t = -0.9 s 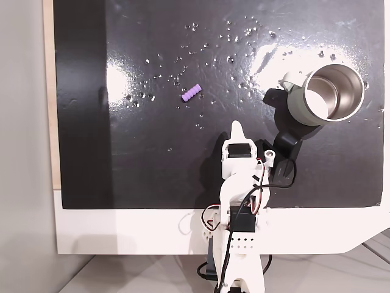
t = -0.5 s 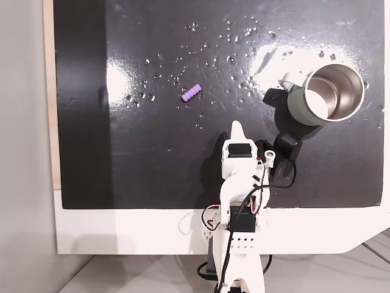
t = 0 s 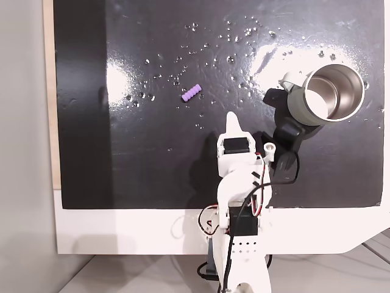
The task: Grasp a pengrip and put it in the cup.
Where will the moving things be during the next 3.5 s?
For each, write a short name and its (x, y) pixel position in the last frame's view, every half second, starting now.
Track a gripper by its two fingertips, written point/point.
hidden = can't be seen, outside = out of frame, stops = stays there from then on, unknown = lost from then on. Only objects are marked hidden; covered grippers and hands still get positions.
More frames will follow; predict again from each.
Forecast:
purple pen grip: (191, 93) (191, 93) (191, 93) hidden hidden hidden hidden (331, 98)
gripper: (234, 119)/(234, 119) (219, 90)/(219, 89) (206, 85)/(203, 69) (196, 99)/(191, 85) (196, 101)/(195, 98) (206, 93)/(206, 93) (277, 100)/(277, 100) (333, 105)/(333, 105)

